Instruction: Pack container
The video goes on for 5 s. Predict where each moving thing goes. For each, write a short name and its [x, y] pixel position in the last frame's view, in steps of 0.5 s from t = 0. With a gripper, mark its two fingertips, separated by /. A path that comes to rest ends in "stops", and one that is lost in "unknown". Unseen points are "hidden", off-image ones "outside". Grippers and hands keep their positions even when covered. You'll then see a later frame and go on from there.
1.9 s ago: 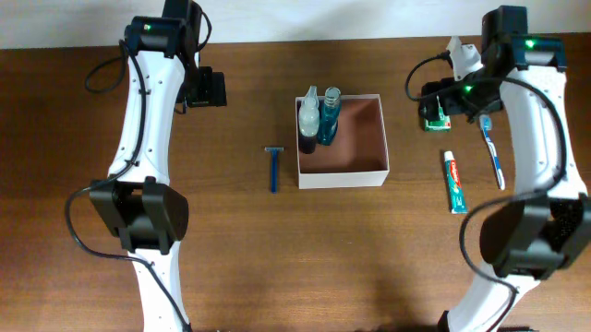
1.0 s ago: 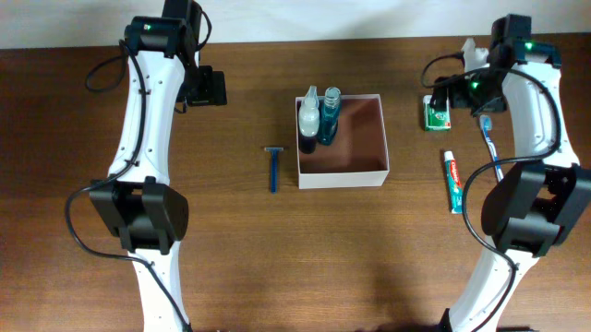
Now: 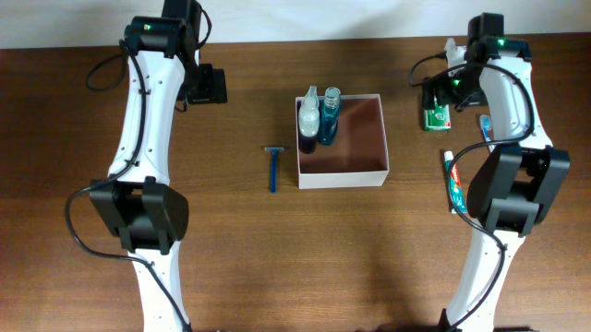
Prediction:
robot's right gripper: [423, 105]/[462, 102] [418, 116]/[454, 113] [415, 122]/[451, 119] [415, 118]/[451, 116] [415, 115]/[451, 112] [415, 115]/[450, 112] [417, 115]/[452, 112] [417, 116]/[451, 113] [421, 117]/[447, 114] [425, 118]/[443, 116] [428, 116]/[446, 115]

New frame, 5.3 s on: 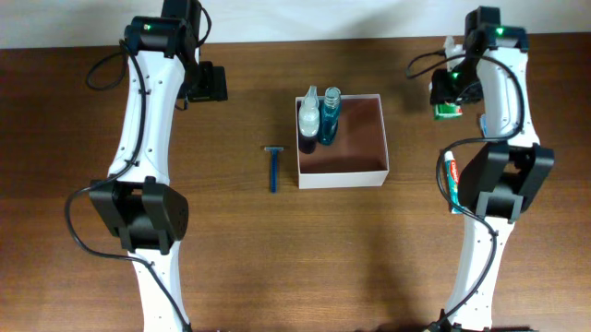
green soap box: [446, 100] [421, 89] [397, 87] [377, 115] [361, 133] [357, 143] [353, 148] stops
robot's left gripper: [172, 101]/[217, 97] [172, 101]/[217, 97] [171, 107]/[217, 104] [171, 109]/[217, 105] [170, 114]/[216, 111] [170, 114]/[216, 111] [170, 115]/[216, 111] [170, 114]/[216, 111] [171, 108]/[217, 104] [172, 104]/[217, 100] [172, 102]/[217, 98]
robot's right gripper: [433, 102]/[451, 101] [421, 86]/[437, 86] [382, 76]/[401, 76] [356, 124]/[376, 124] [346, 135]/[366, 134] [350, 125]/[372, 124] [353, 123]/[378, 122] [438, 84]/[473, 92] [461, 137]/[505, 149] [432, 167]/[471, 171] [431, 189]/[470, 187]

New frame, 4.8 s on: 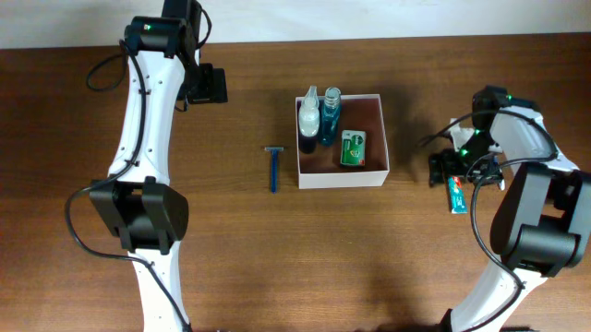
teal and red toothpaste tube: [454, 183] [454, 183] [454, 183] [454, 183] [455, 183] [457, 182] [453, 169] [424, 135] [374, 136] [360, 147] [370, 147]
robot's right gripper: [432, 186]/[471, 186] [431, 192]/[469, 189] [438, 187]/[462, 185] [443, 183]/[460, 182] [447, 183]/[457, 182] [449, 185]/[455, 185] [455, 171]/[461, 170] [429, 126]/[435, 125] [369, 121]/[379, 120] [369, 112]/[385, 110] [414, 106]/[442, 108]

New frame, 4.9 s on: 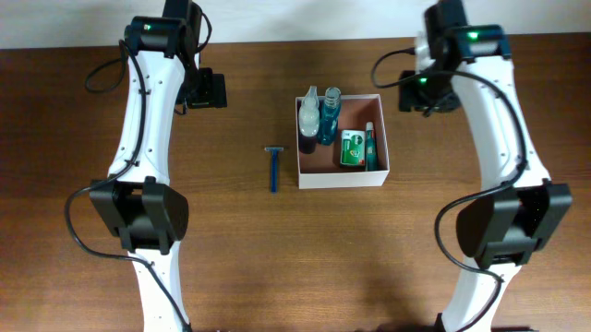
blue and white toothbrush: hidden [493, 152] [493, 152] [493, 152] [493, 152] [493, 152] [493, 152] [493, 153] [489, 147] [476, 112] [404, 95]
robot's right gripper: [404, 107]/[428, 108] [469, 111]/[517, 114] [502, 135]/[547, 137] [485, 142]/[526, 142] [469, 152]/[507, 151] [467, 157]/[505, 156] [472, 157]/[505, 156] [486, 157]/[493, 157] [489, 163]/[490, 163] [481, 126]/[481, 126] [399, 103]/[399, 103]

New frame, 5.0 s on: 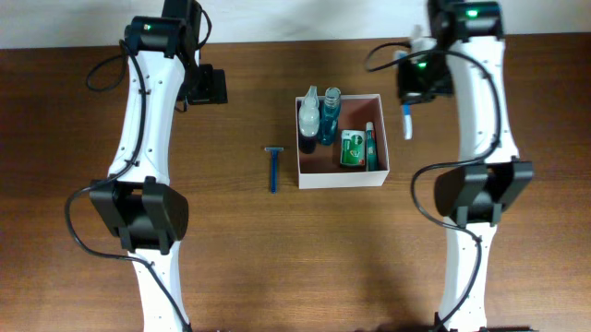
blue and white toothbrush: [404, 95] [378, 99] [359, 111] [358, 120] [357, 119] [354, 137] [339, 142] stops
robot's left gripper: [172, 105]/[217, 101] [171, 107]/[217, 103] [171, 107]/[217, 103] [171, 109]/[217, 106] [171, 111]/[217, 107] [171, 111]/[217, 107] [171, 111]/[217, 107] [171, 108]/[217, 105] [173, 111]/[219, 107] [198, 111]/[242, 112] [218, 127]/[260, 130]
robot's right gripper: [399, 103]/[399, 103] [376, 106]/[376, 106] [355, 119]/[355, 119] [354, 127]/[354, 127] [354, 126]/[354, 126] [351, 146]/[351, 146] [341, 139]/[360, 150] [377, 80]/[408, 100] [491, 69]/[534, 88] [526, 117]/[568, 137] [527, 126]/[568, 148]

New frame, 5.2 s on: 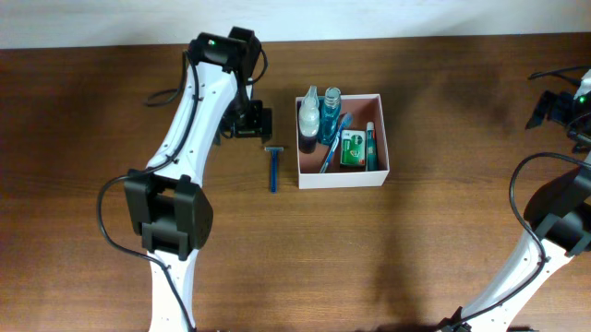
robot's left gripper: [224, 145]/[265, 143] [251, 152]/[289, 151] [243, 162]/[280, 161] [246, 168]/[282, 168] [248, 166]/[282, 168] [248, 169]/[281, 170] [250, 168]/[283, 169] [250, 168]/[283, 168] [250, 171]/[283, 172] [252, 172]/[280, 172] [261, 174]/[270, 174]

